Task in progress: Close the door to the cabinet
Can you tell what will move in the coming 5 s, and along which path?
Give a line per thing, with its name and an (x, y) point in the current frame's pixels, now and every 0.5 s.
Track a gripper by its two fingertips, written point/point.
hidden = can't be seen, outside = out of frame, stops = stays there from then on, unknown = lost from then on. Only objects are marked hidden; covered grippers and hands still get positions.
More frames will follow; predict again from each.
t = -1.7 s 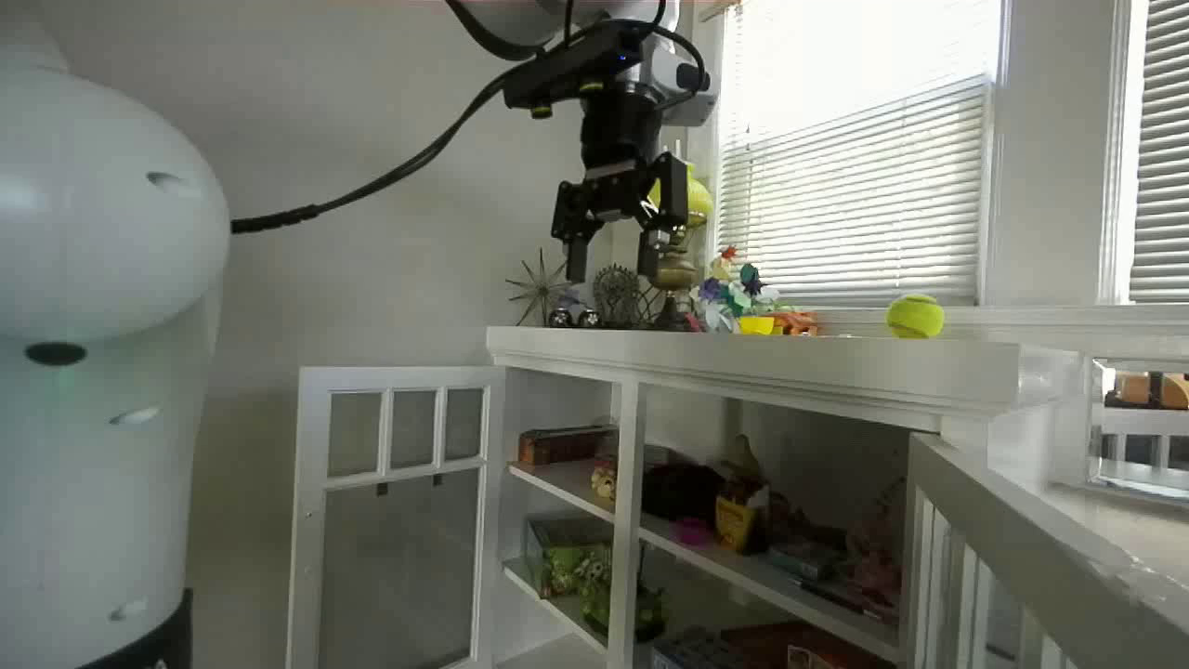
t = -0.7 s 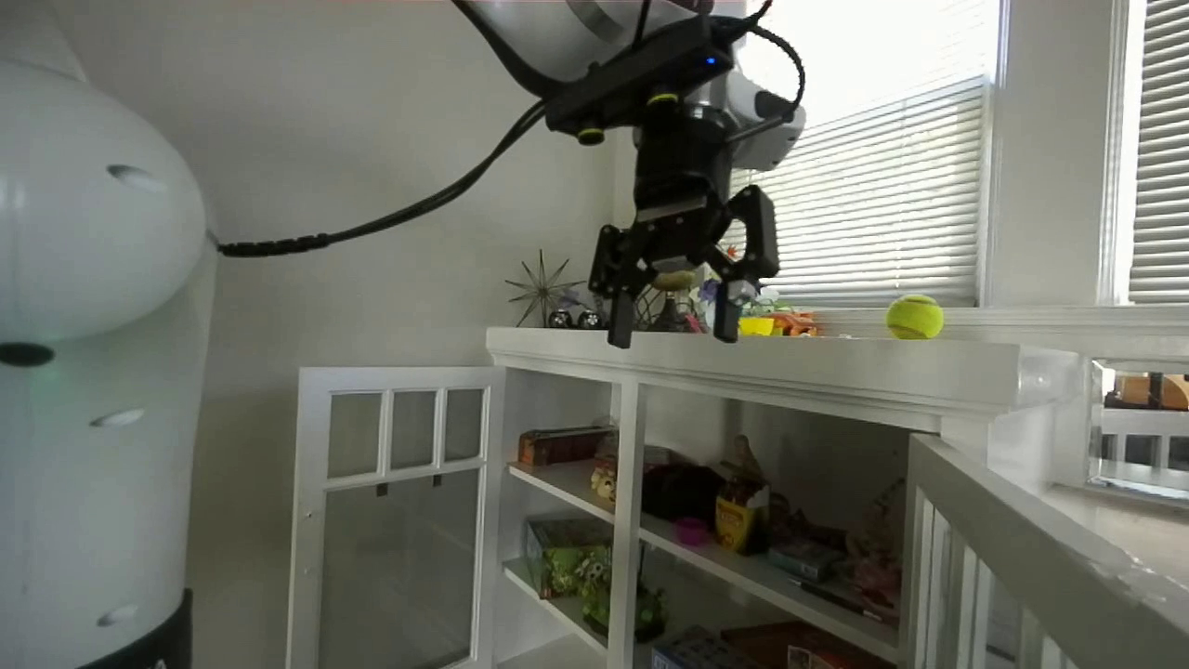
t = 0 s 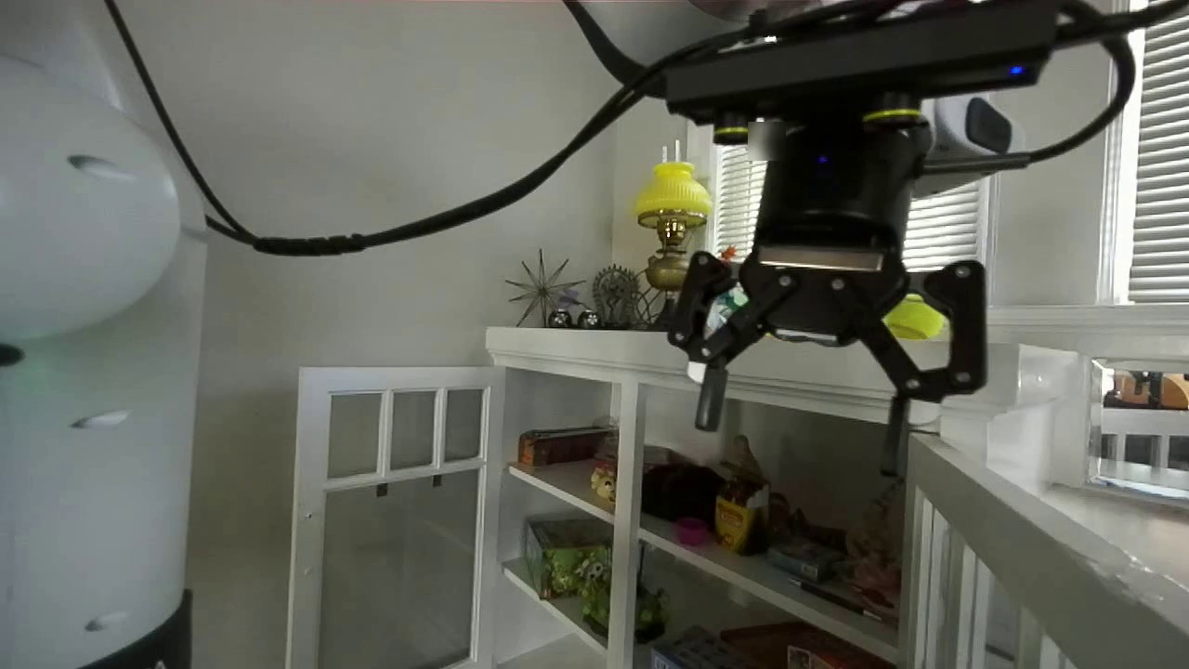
white glass-paned cabinet door: (1037, 591) (1037, 591) (1037, 591) (1037, 591) (1037, 591) (1037, 591) (1037, 591) (990, 591) (897, 591) (822, 589) (746, 587)
gripper: (889, 471)/(719, 432) (998, 506)/(795, 465) (1166, 456)/(911, 463) outside/(976, 483) outside/(953, 513) (1154, 549)/(930, 531) (1155, 580)/(928, 554) (1081, 575)/(882, 548) (913, 543)/(770, 515) (807, 507)/(694, 482) (750, 476)/(652, 449)

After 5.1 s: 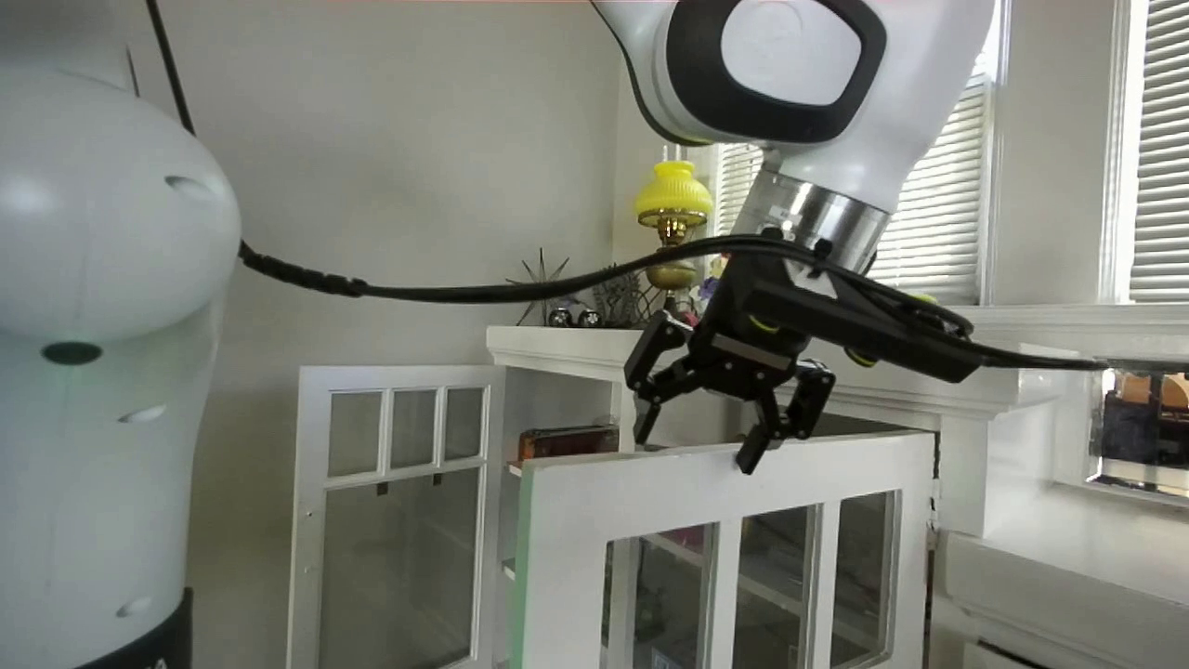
gripper: (741, 470)/(645, 443) (692, 446)/(605, 413) (750, 476)/(649, 449) (747, 505)/(646, 490) (727, 494)/(637, 492) (701, 466)/(619, 463) (685, 440)/(609, 434) (681, 437)/(613, 428) (714, 425)/(651, 415) (733, 427)/(673, 415) (744, 427)/(688, 412)

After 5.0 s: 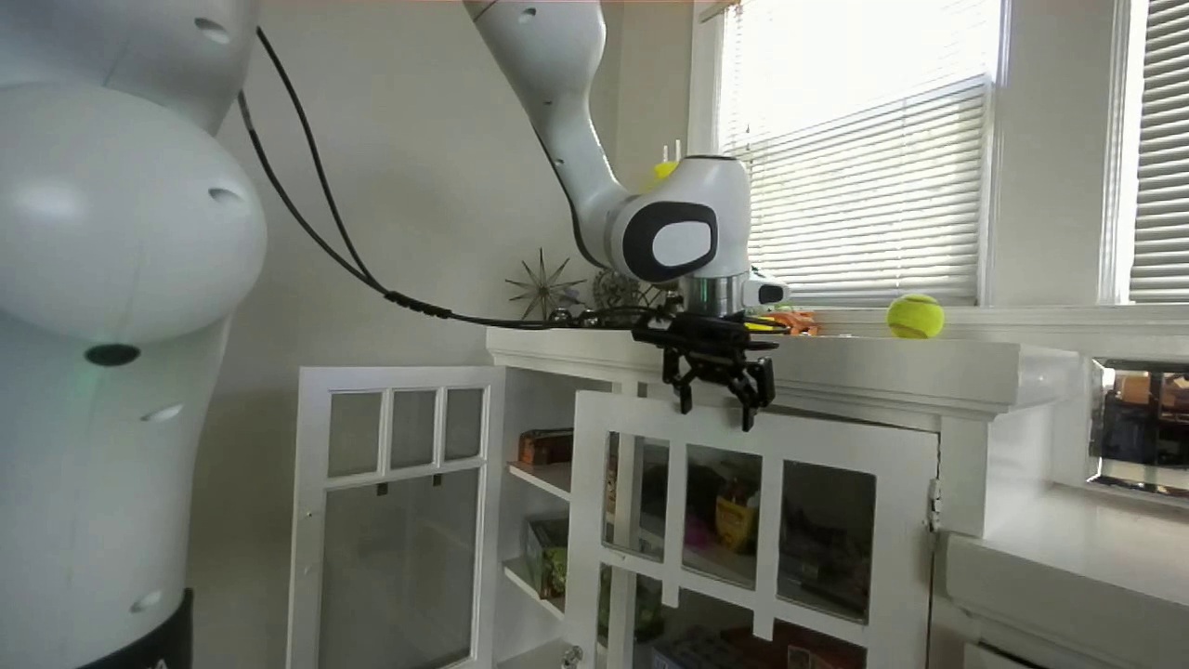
white glass-paned cabinet door: (745, 567) (750, 565) (750, 565) (750, 565) (750, 565) (750, 565) (750, 565) (753, 565) (756, 564) (763, 563) (770, 561)
gripper: (744, 427)/(688, 412) (756, 432)/(701, 416) (710, 424)/(651, 416) (667, 400)/(612, 401) (666, 402)/(611, 404) (661, 415)/(609, 411) (657, 417)/(609, 411) (693, 437)/(642, 431) (721, 442)/(668, 436) (736, 434)/(683, 427) (756, 433)/(703, 426)

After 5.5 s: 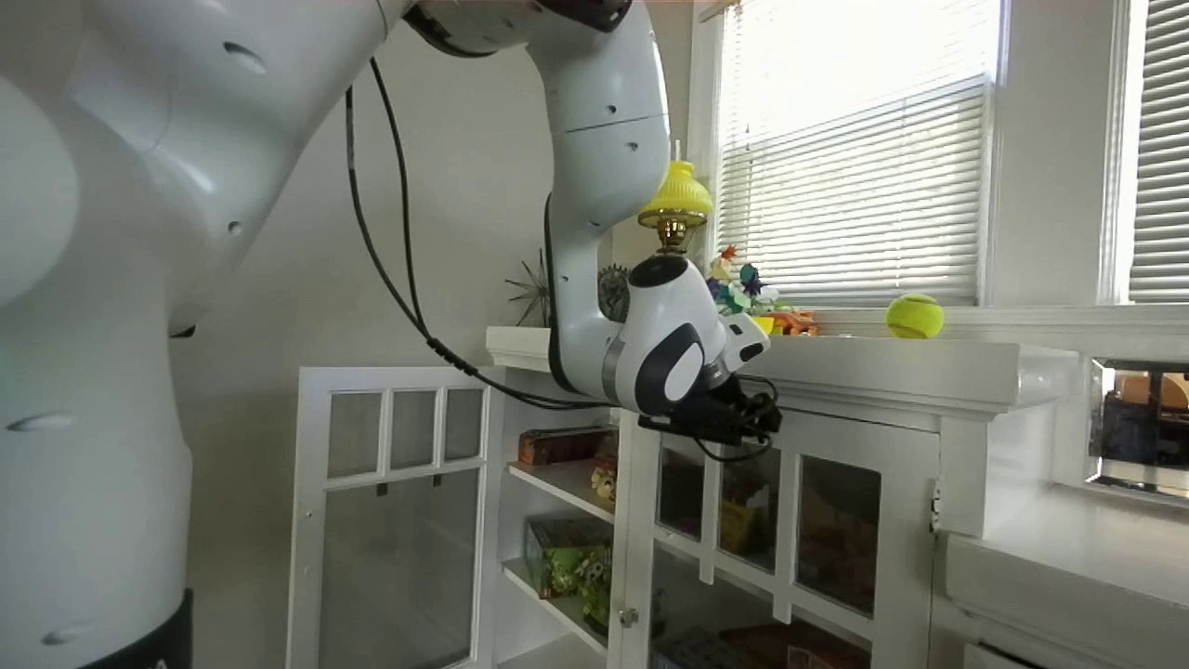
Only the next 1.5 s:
gripper: (758, 438)/(706, 429) (681, 477)/(632, 458) (604, 504)/(555, 481) (595, 495)/(545, 478)

